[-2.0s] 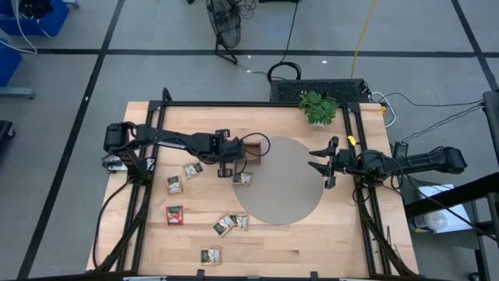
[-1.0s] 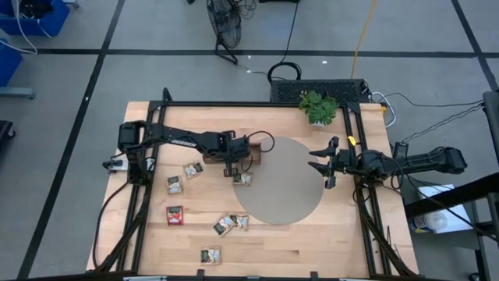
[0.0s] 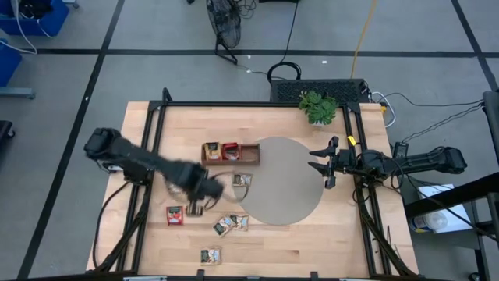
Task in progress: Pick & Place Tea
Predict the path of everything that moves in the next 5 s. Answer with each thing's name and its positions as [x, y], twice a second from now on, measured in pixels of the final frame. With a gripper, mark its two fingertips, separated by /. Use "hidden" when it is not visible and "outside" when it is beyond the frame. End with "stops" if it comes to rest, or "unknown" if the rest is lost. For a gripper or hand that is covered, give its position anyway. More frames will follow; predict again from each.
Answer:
red tea packet: [175, 215] hidden hidden hidden [216, 179] [224, 164] [231, 151] stops
robot's left gripper: [199, 194]/[199, 195] [175, 214]/[178, 225] [174, 216]/[177, 228] [176, 221]/[177, 227] [196, 209]/[196, 210] [229, 162]/[229, 163] [234, 154]/[234, 156] [233, 153]/[233, 157] [234, 144]/[236, 155] stops

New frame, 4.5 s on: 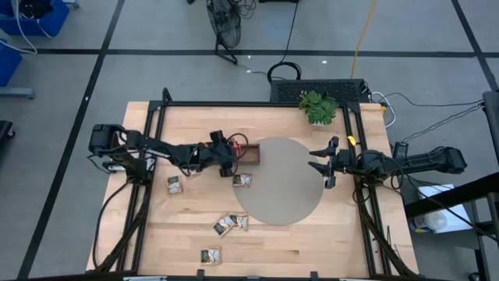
red tea packet: [232, 149] [233, 149] [233, 150] [232, 152] [230, 155] [232, 167] [234, 178] [235, 182] [229, 188] [228, 165] [231, 155]
robot's left gripper: [235, 143]/[238, 155] [235, 144]/[237, 156] [238, 143]/[240, 155] [241, 146]/[244, 158] [236, 155]/[239, 168] [223, 178]/[226, 190] [229, 182]/[232, 194] [230, 192]/[231, 193] [227, 199]/[227, 199] [231, 167]/[231, 167] [231, 163]/[231, 163]

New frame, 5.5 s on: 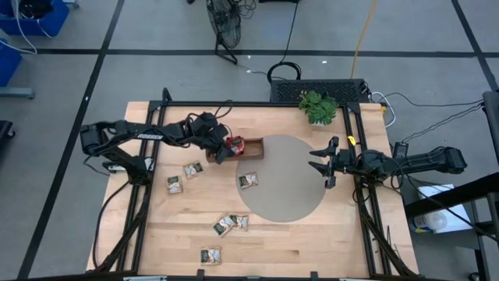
red tea packet: [233, 149] [230, 163] [226, 170] hidden hidden [231, 187] stops
yellow tea packet: hidden hidden [217, 147] [217, 147] [217, 147] [217, 147] [217, 147] hidden hidden hidden [228, 135]
robot's left gripper: [235, 154]/[235, 155] [234, 153]/[237, 158] [229, 171]/[228, 180] [218, 160]/[217, 168] [221, 164]/[220, 168] [229, 184]/[230, 188] [226, 180]/[227, 184] [225, 182]/[225, 186] [224, 186]/[224, 189] [223, 186]/[223, 189] [218, 183]/[222, 193]

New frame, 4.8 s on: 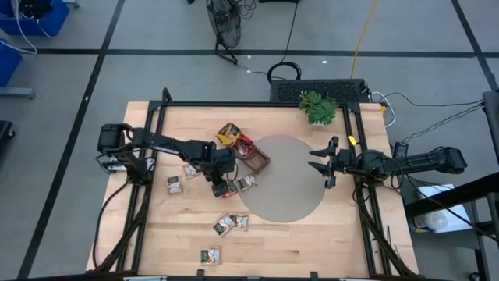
red tea packet: [228, 190] [228, 191] [227, 194] [227, 195] [235, 173] [240, 150] [241, 147] [244, 146] [244, 146] [245, 147] [246, 150]
robot's left gripper: [221, 184]/[223, 191] [218, 182]/[223, 192] [220, 191]/[223, 198] [222, 192]/[222, 192] [233, 154]/[233, 154] [233, 145]/[233, 145] [239, 145]/[239, 145] [243, 145]/[243, 145] [241, 146]/[241, 146] [240, 141]/[242, 147] [243, 143]/[245, 151]

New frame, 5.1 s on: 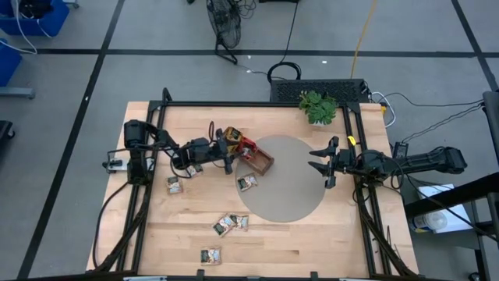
robot's left gripper: [243, 144]/[245, 152] [239, 138]/[243, 146] [240, 135]/[245, 147] [241, 136]/[246, 146] [248, 149]/[248, 150] [245, 151]/[245, 151] [247, 151]/[247, 152] [246, 148]/[247, 150] [244, 147]/[244, 150] [247, 150]/[248, 153] [237, 141]/[238, 142]

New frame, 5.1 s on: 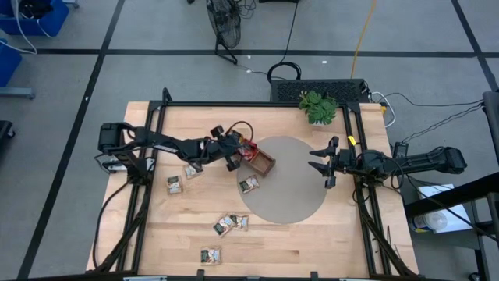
yellow tea packet: [235, 140] [234, 139] [234, 139] [235, 140] [233, 140] [232, 141] [233, 141] [234, 141] [233, 142] [229, 146] [227, 147]
robot's left gripper: [238, 143]/[238, 144] [240, 145]/[240, 146] [241, 149]/[242, 151] [239, 142]/[239, 143] [239, 148]/[239, 148] [243, 153]/[244, 154] [244, 152]/[245, 152] [246, 155]/[246, 155] [246, 155]/[246, 155] [236, 154]/[236, 156] [223, 156]/[222, 163]

